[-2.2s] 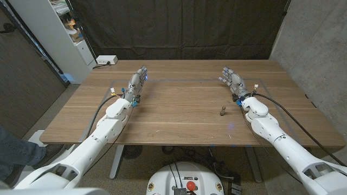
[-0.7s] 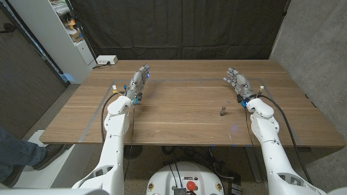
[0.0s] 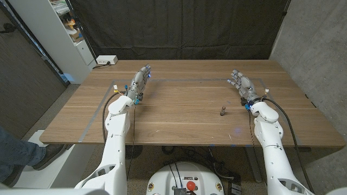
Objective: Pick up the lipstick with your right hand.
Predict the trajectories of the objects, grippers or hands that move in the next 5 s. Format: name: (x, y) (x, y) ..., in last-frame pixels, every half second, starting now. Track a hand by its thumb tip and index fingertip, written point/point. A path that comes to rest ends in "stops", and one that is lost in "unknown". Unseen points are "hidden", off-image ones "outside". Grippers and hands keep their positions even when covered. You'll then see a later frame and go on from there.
left robot hand: (149, 69)/(148, 64) (149, 68)/(147, 63) (150, 67)/(149, 63) (150, 68)/(150, 63) (151, 68)/(151, 64) (152, 68)/(152, 64) (154, 68)/(153, 64) stops
right robot hand: (228, 81)/(234, 71) (230, 81)/(236, 72) (234, 84)/(241, 74) (237, 86)/(243, 76) (238, 88)/(245, 79) (240, 90)/(247, 81) (242, 93)/(249, 83) (243, 95)/(250, 85) (244, 97)/(252, 87) (243, 98)/(251, 89) (242, 99)/(249, 90)

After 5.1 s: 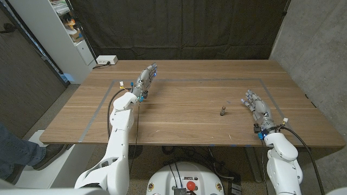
right robot hand: (241, 100)/(248, 90) (241, 102)/(248, 93) (242, 103)/(248, 93) (243, 104)/(247, 94) (239, 100)/(245, 95) (235, 103)/(243, 96) (232, 106)/(242, 97) (229, 109)/(241, 98) (226, 111)/(240, 100) (224, 112)/(240, 101) (223, 113)/(238, 101)

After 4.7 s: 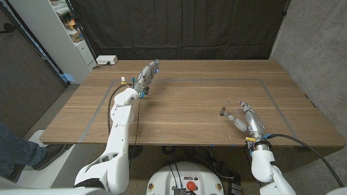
right robot hand: (223, 113)/(240, 101) (222, 113)/(237, 101) (221, 113)/(234, 101) (220, 112)/(232, 101) (219, 112)/(230, 101) (217, 111)/(228, 101) (217, 111)/(227, 102) (219, 111)/(227, 102) (220, 110)/(224, 106) stops

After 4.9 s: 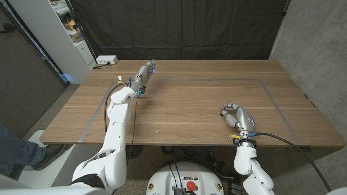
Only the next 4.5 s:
small metallic lipstick tube: (222, 111) (223, 111) (224, 111) (224, 111) (225, 110) (226, 107) (227, 105) (228, 102) (228, 100) (228, 96)
right robot hand: (222, 111)/(222, 108) (223, 110)/(223, 107) (224, 110)/(224, 108) (224, 111)/(224, 108) (225, 109)/(225, 107) (226, 106)/(226, 103) (227, 104)/(226, 101) (228, 101)/(227, 99) (228, 99)/(228, 96) (228, 95)/(227, 93)

